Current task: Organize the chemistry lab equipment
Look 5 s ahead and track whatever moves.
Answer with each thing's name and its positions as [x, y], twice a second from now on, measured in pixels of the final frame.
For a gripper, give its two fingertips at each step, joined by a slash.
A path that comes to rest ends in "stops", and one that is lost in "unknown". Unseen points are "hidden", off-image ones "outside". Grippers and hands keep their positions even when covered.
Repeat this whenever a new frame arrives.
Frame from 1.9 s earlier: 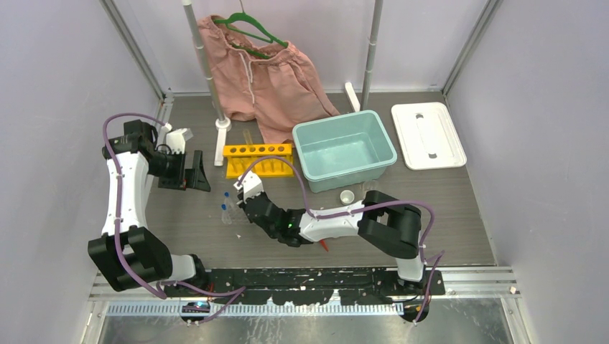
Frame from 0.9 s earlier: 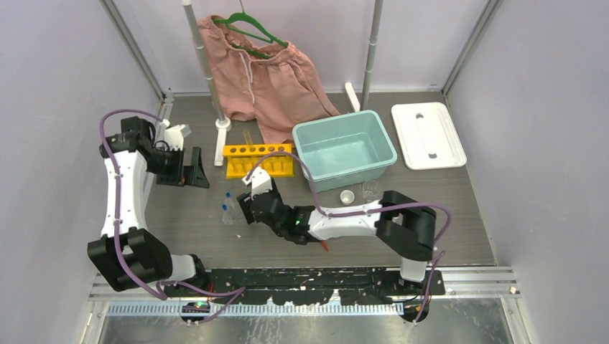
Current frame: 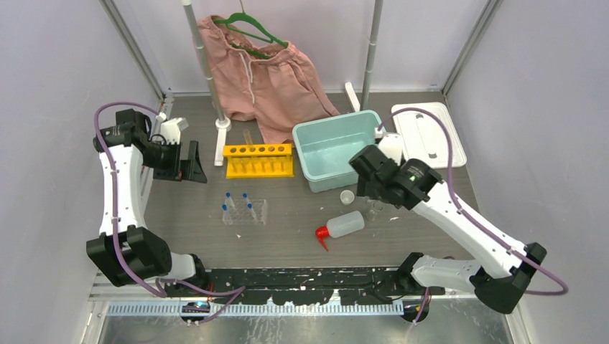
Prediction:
robot's left gripper: [182, 179]/[206, 180] [185, 180]/[207, 181] [190, 185]/[210, 183] [191, 185]/[211, 184] [191, 185]/[211, 184] [192, 185]/[210, 184] [192, 188]/[209, 188] [192, 189]/[209, 191] stops
robot's right gripper: [365, 188]/[387, 189] [352, 189]/[363, 190] [360, 188]/[368, 189] [364, 188]/[366, 188] [378, 183]/[379, 184] [376, 139]/[378, 140] [354, 131]/[355, 131] [351, 136]/[352, 136] [350, 136]/[360, 136] [348, 127]/[365, 129] [367, 170]/[380, 174]

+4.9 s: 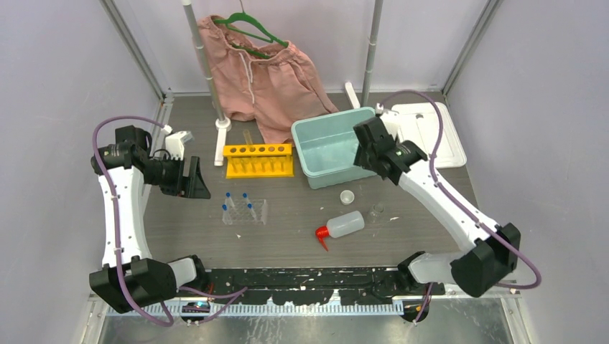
small clear glass beaker: [376, 212] [376, 212] [376, 212] [375, 212] [369, 190] [361, 159] [361, 154] [362, 157] [363, 159] hidden [364, 159]
robot's right gripper: [362, 159]/[376, 162] [370, 201]/[383, 204] [371, 206]/[379, 208] [371, 209]/[376, 211] [374, 196]/[375, 196] [361, 139]/[363, 139] [361, 150]/[362, 150] [363, 159]/[364, 159] [359, 155]/[373, 157] [353, 157]/[364, 158] [339, 206]/[350, 205]

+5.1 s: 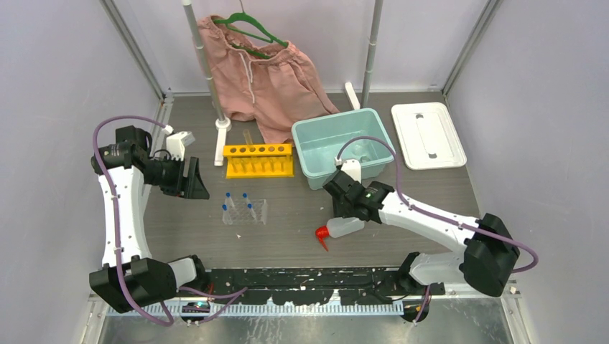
robot's right gripper: [339, 208]/[351, 207] [335, 198]/[344, 197] [340, 200]/[343, 200] [339, 189]/[341, 188] [317, 139]/[319, 139] [313, 150]/[315, 150] [308, 150]/[318, 150] [306, 168]/[335, 164] [344, 212]/[372, 223] [335, 221]/[362, 232] [334, 220]/[356, 231]

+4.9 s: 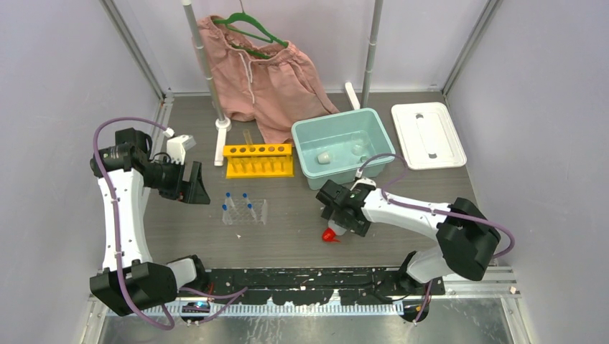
wash bottle with red nozzle: [340, 223] [354, 222] [352, 184] [349, 144] [341, 151] stops
white bin lid: [428, 135] [428, 135] [428, 135] [428, 135] [428, 135] [428, 135] [428, 135] [428, 136] [429, 143] [428, 148] [430, 149]
robot's right gripper: [331, 218]/[356, 230] [349, 219]/[359, 223] [344, 150]/[357, 155] [345, 139]/[356, 146] [340, 129]/[362, 143] [417, 115]/[432, 131] [398, 140]/[412, 151] [398, 148]/[408, 155] [397, 149]/[401, 151] [392, 149]/[396, 152] [396, 147]/[396, 147]

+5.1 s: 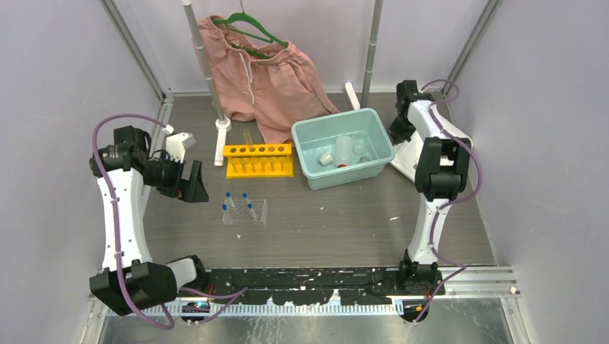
white bin lid: [430, 149] [440, 142] [414, 117] [363, 111] [336, 104] [331, 103] [344, 106] [332, 107] [309, 111] [310, 131] [313, 132]
robot's left gripper: [187, 191]/[208, 198] [194, 175]/[215, 185] [246, 141]/[263, 161] [293, 135]/[309, 156] [299, 128]/[316, 146] [303, 127]/[312, 136] [300, 125]/[303, 129] [279, 110]/[281, 116] [260, 106]/[262, 111] [259, 128]/[260, 132] [266, 127]/[267, 131]
robot's right gripper: [398, 143]/[398, 143] [414, 115]/[414, 115] [398, 100]/[398, 100] [348, 96]/[348, 96] [323, 85]/[323, 85] [318, 84]/[318, 84] [318, 80]/[321, 93] [352, 104]/[363, 126] [360, 101]/[377, 124] [373, 79]/[375, 105] [363, 102]/[368, 125]

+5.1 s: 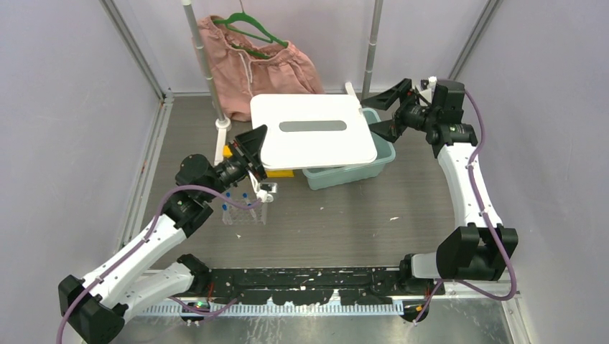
white bin lid: [314, 131] [319, 130] [338, 128] [348, 129] [345, 137] [344, 142] stops
robot's left gripper: [267, 127]/[268, 130] [272, 125]/[273, 139] [280, 141]/[271, 166] [271, 147]/[263, 175] [273, 139]/[267, 168] [281, 110]/[284, 138] [287, 117]/[298, 139] [288, 128]/[300, 149] stops
robot's right gripper: [361, 104]/[366, 126] [349, 118]/[350, 122] [370, 109]/[370, 113] [376, 115]/[377, 119] [376, 125]/[389, 141] [382, 127]/[400, 139] [381, 132]/[395, 140] [379, 128]/[393, 134] [373, 125]/[387, 129] stops

